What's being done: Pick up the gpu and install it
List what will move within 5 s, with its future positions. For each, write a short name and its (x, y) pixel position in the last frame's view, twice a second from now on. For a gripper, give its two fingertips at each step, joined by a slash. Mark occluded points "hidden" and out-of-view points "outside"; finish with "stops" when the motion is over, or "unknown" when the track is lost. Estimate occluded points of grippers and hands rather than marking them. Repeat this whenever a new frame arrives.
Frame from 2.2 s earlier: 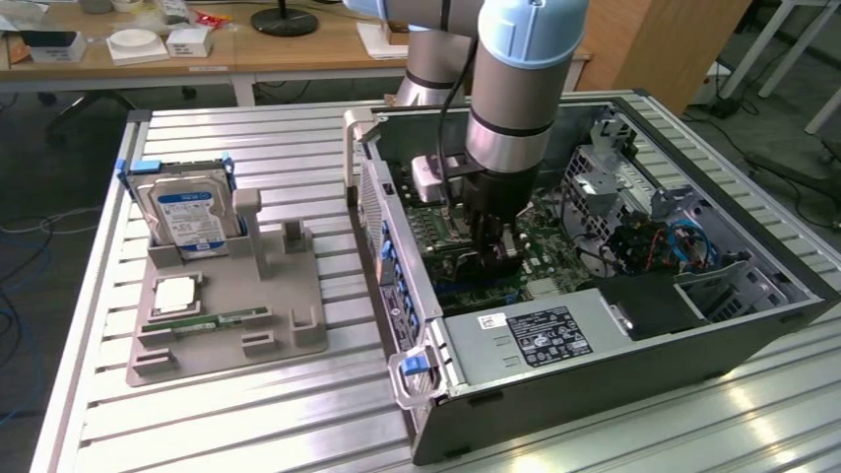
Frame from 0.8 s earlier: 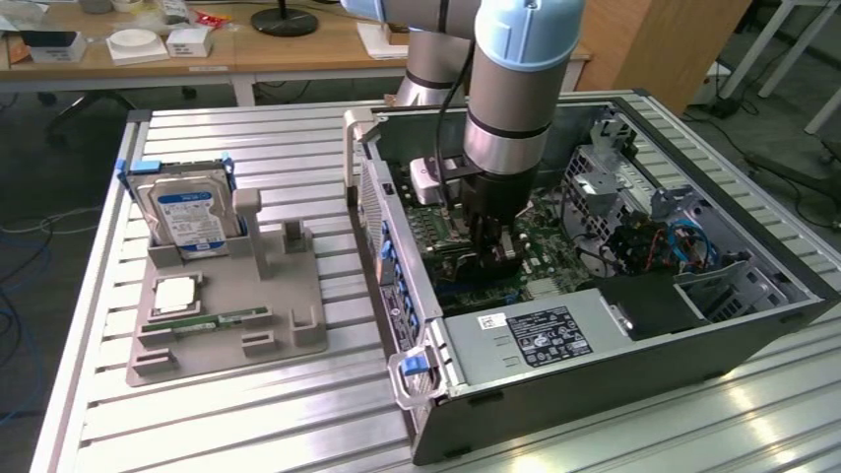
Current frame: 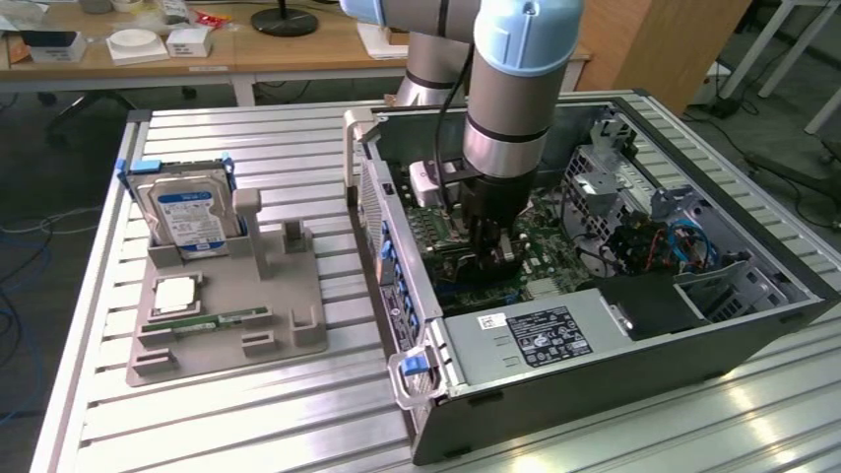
gripper: (475, 265)/(479, 275) (474, 265)/(478, 275) (474, 264)/(478, 275) (474, 259)/(481, 273) (477, 251)/(483, 266) (479, 245)/(485, 260) (480, 248)/(484, 257) stops

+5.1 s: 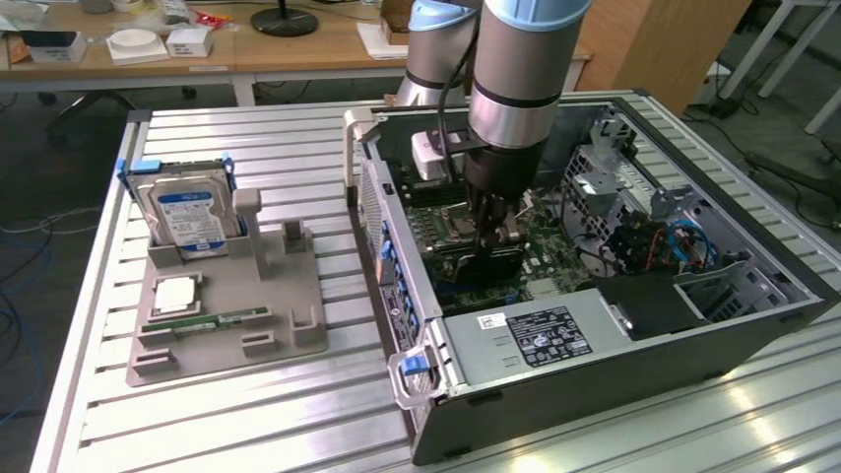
gripper: (481, 252)/(481, 253) (476, 254)/(476, 254) (475, 250)/(475, 250) (471, 249)/(471, 249) (466, 248)/(466, 249) (460, 247)/(460, 247) (452, 245)/(452, 245) (444, 242)/(444, 243) (437, 241)/(437, 241) (431, 241)/(431, 241) (424, 239)/(424, 239)

